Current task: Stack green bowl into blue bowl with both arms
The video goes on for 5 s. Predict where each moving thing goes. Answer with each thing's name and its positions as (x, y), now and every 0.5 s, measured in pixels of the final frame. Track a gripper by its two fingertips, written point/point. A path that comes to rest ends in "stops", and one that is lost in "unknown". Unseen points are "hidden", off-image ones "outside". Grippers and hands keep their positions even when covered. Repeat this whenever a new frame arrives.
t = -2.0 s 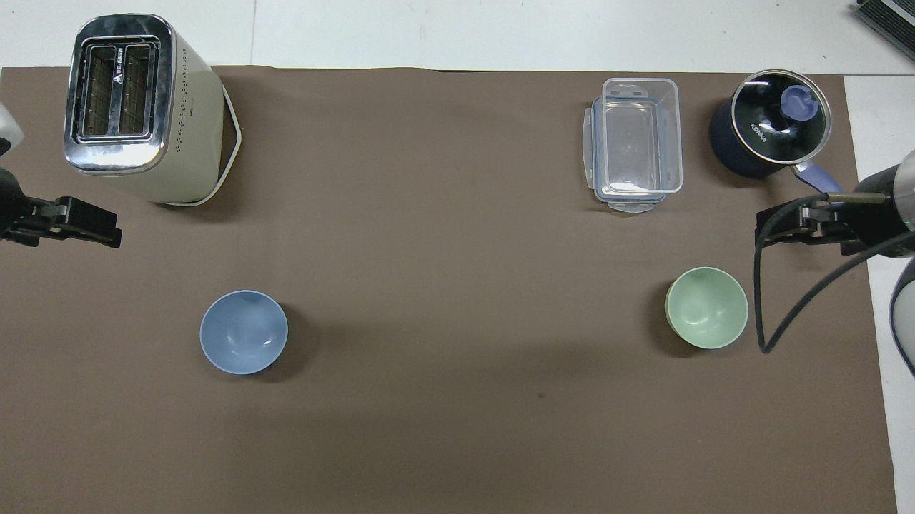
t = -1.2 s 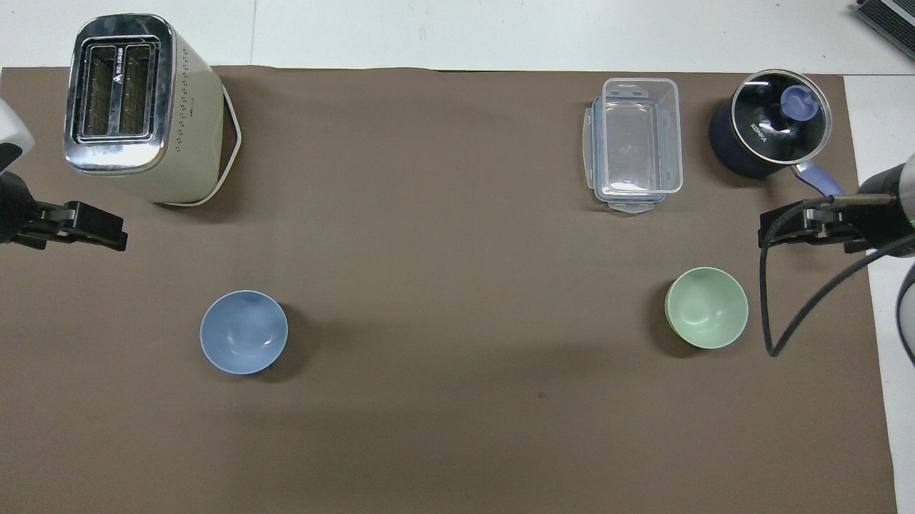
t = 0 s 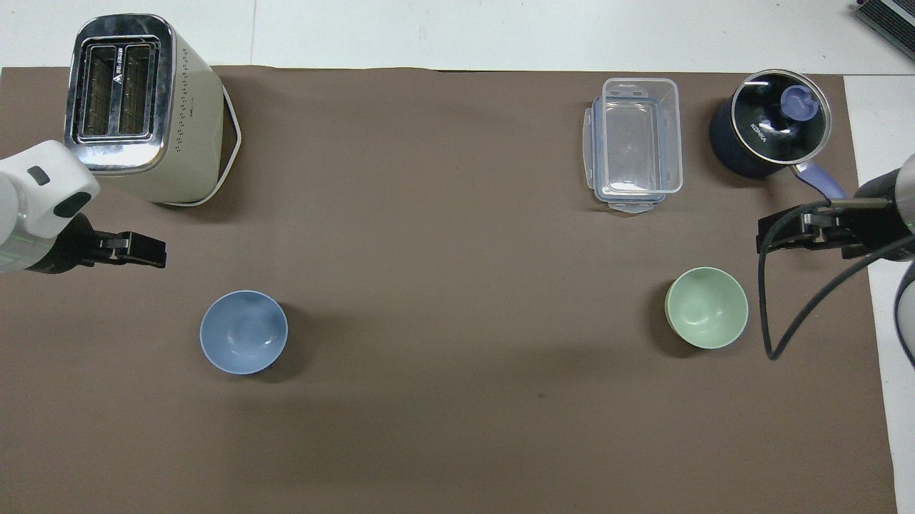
blue bowl: (243, 333) (243, 333) (243, 333) (243, 333) (243, 325) (243, 307) (232, 285) (260, 278) (332, 280) (412, 295) (466, 323)
robot's left gripper: (162, 261)/(96, 260) (187, 275)/(126, 274) (218, 297)/(162, 295) (246, 315)/(194, 315) (232, 319)/(217, 319) (217, 308)/(213, 309) (198, 288)/(194, 288) (218, 279)/(215, 280) (295, 282)/(291, 282) (382, 296)/(379, 297) (431, 321)/(428, 321)
robot's right gripper: (843, 250)/(762, 246) (842, 250)/(762, 246) (843, 250)/(762, 246) (847, 250)/(767, 245) (847, 250)/(767, 245) (847, 250)/(767, 245) (847, 250)/(767, 245) (848, 250)/(768, 246) (851, 253)/(771, 249) (841, 259)/(764, 258) (809, 278)/(742, 278)

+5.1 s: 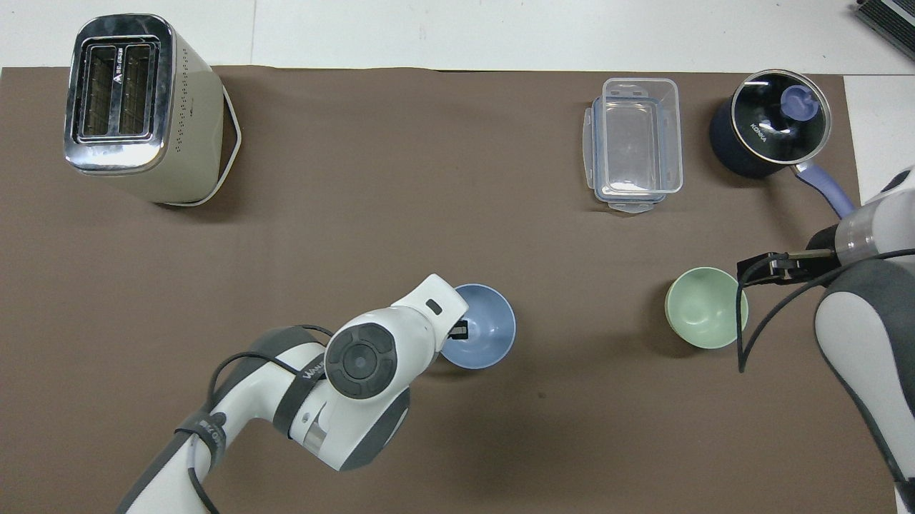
green bowl: (706, 307) (706, 307) (706, 307) (706, 307) (706, 307) (705, 304) (683, 299) (619, 298) (532, 310) (488, 321) (485, 327)
robot's left gripper: (438, 324)/(435, 324) (462, 318)/(426, 319) (414, 272)/(362, 281) (339, 229)/(286, 238) (243, 226)/(187, 228) (172, 240)/(108, 240) (120, 251)/(44, 250) (107, 251)/(27, 250) (96, 257)/(17, 258) stops
robot's right gripper: (808, 279)/(743, 281) (780, 294)/(723, 295) (781, 294)/(728, 298) (771, 304)/(721, 307) (758, 306)/(727, 308) (744, 304)/(738, 304) (729, 293)/(727, 293) (660, 290)/(658, 290) (569, 305)/(567, 305) (531, 317)/(529, 317) (530, 323)/(527, 323)

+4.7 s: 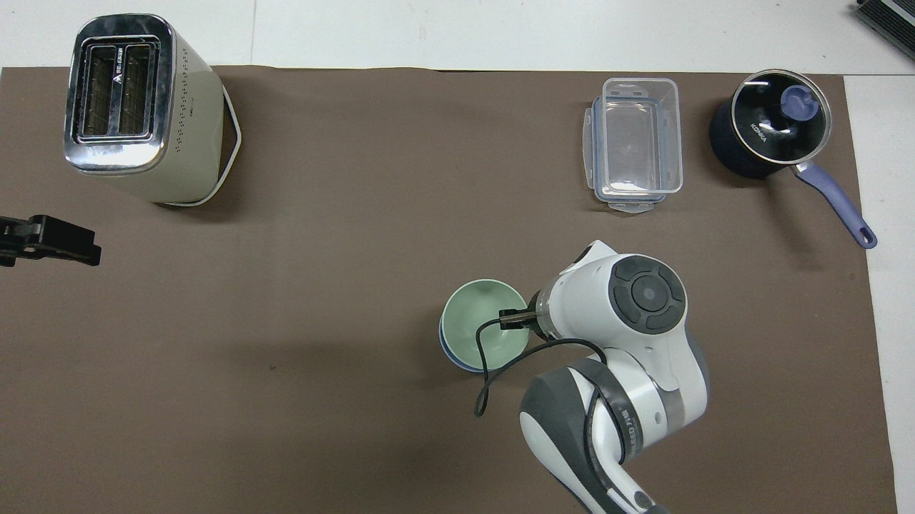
robot's right gripper: (529, 320)/(527, 320) (529, 325)/(527, 325) (518, 328)/(516, 328) (516, 328)/(514, 328) (517, 328)/(515, 328) (519, 327)/(517, 327) (521, 326)/(519, 326) (531, 324)/(512, 326) (583, 288)/(532, 288) (743, 227)/(679, 218) (870, 225)/(790, 210)

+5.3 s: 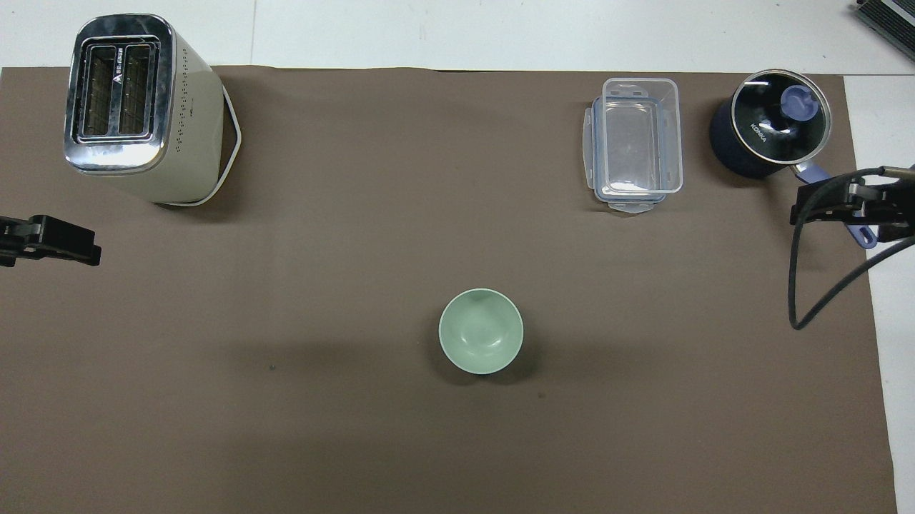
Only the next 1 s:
robot's right gripper: (879, 232)/(796, 217) (871, 251)/(788, 237) (872, 253)/(789, 242)

